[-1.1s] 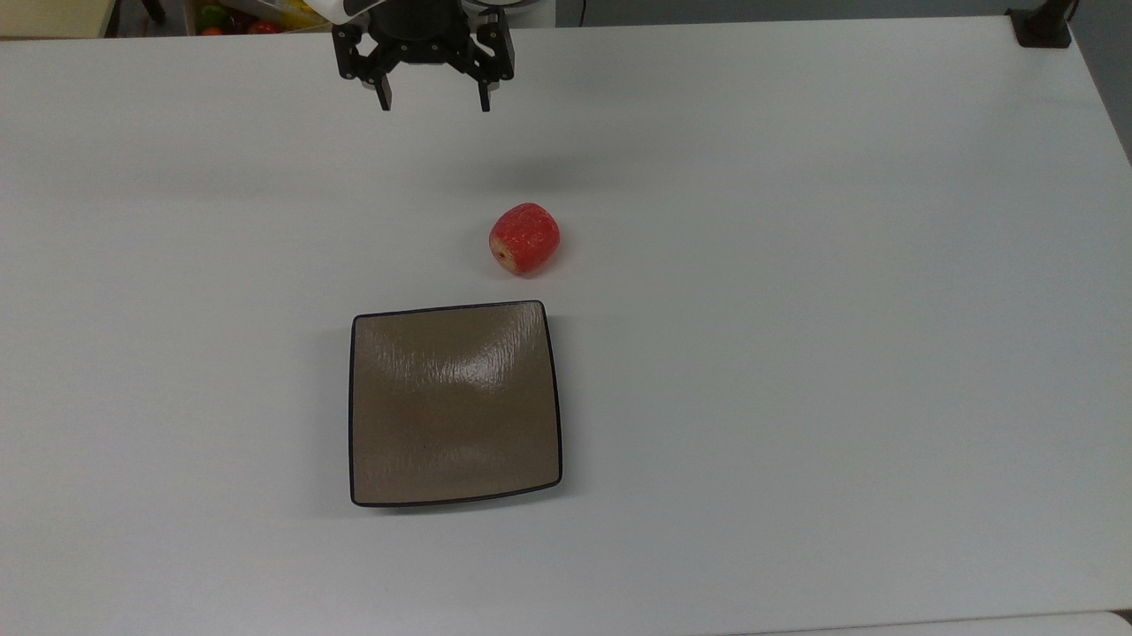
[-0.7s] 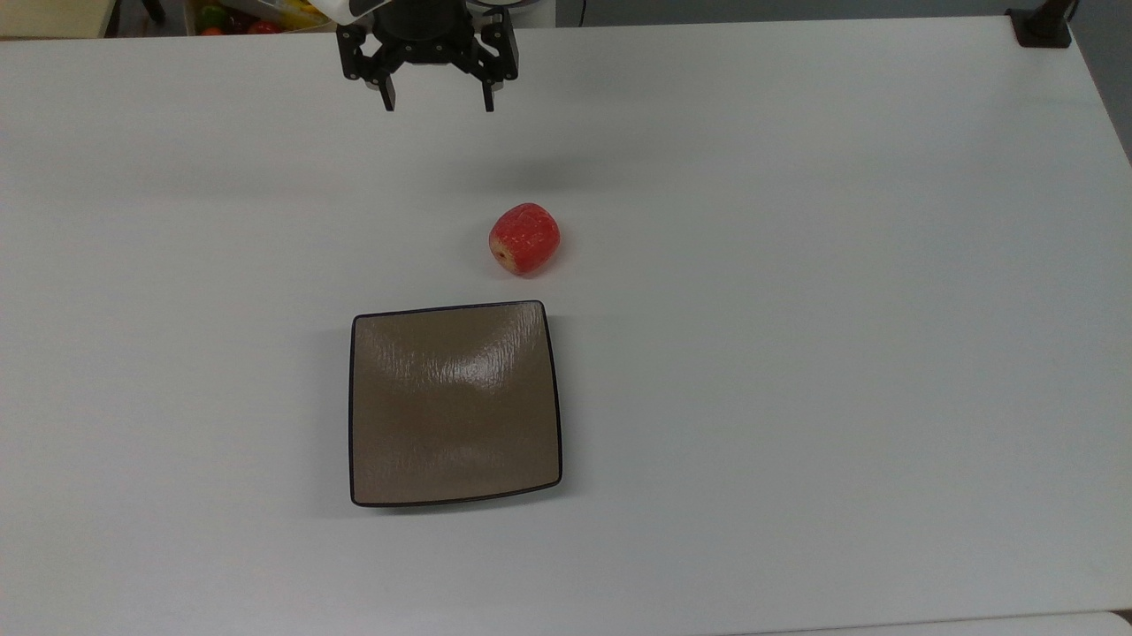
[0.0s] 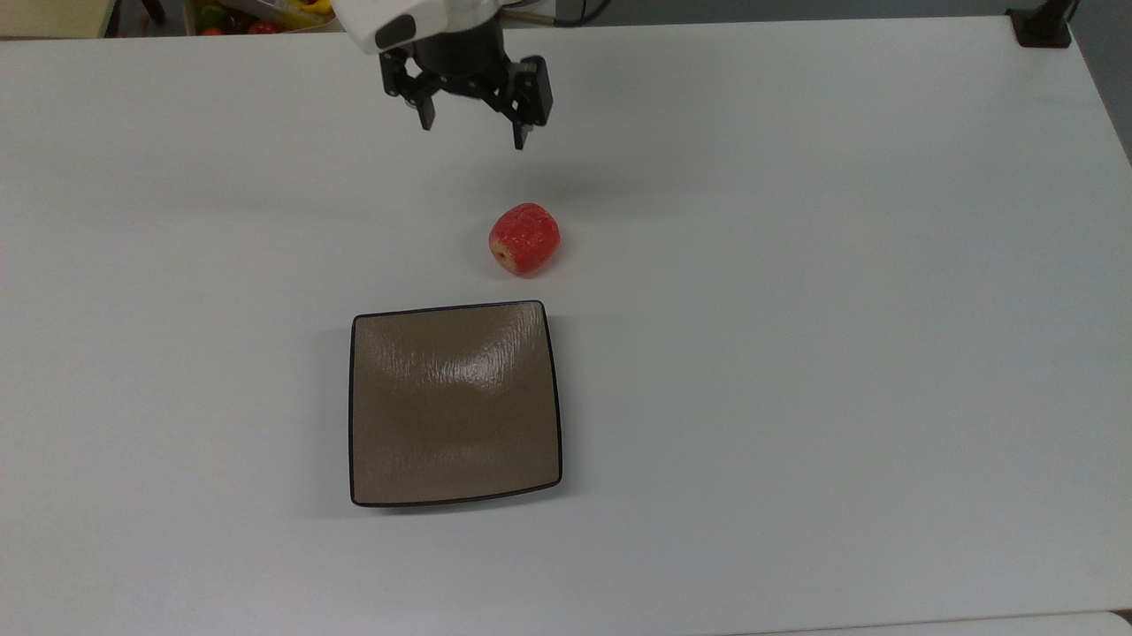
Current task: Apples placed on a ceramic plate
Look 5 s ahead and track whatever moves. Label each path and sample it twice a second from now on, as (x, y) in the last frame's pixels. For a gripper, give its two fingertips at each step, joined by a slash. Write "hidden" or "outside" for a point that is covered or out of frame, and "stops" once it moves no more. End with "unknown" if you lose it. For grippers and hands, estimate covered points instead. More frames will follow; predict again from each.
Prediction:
red apple: (524, 238) (524, 238) (524, 238) (524, 238) (525, 242) (523, 247) (512, 262) (495, 282) (447, 395) (455, 413) (468, 376)
gripper: (433, 125)/(517, 142) (472, 154)/(544, 189) (489, 174)/(548, 220) (500, 203)/(557, 249) (510, 220)/(550, 253) (512, 226)/(550, 257) (489, 229)/(530, 263) (477, 256)/(519, 288) (466, 261)/(527, 308) stops

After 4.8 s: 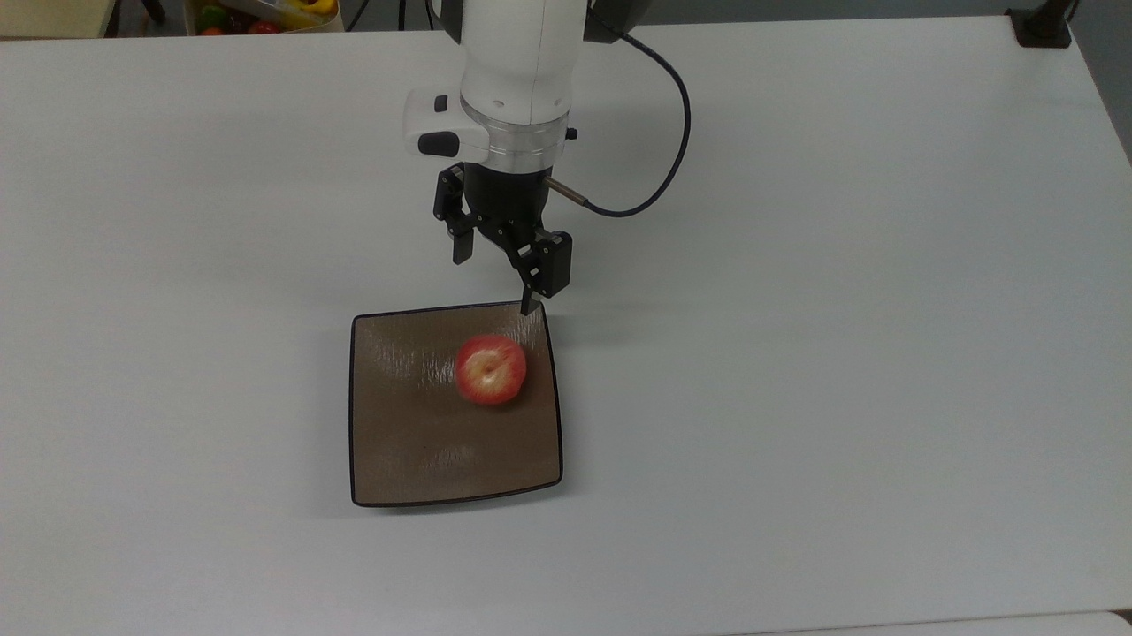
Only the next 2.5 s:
red apple: (490, 369) (430, 386) (470, 367) (445, 379) (449, 382) (455, 381)
gripper: (465, 263)/(527, 309) (453, 251)/(523, 293) (439, 202)/(520, 228) (431, 160)/(519, 167) (407, 135)/(497, 139) (400, 114)/(491, 118)

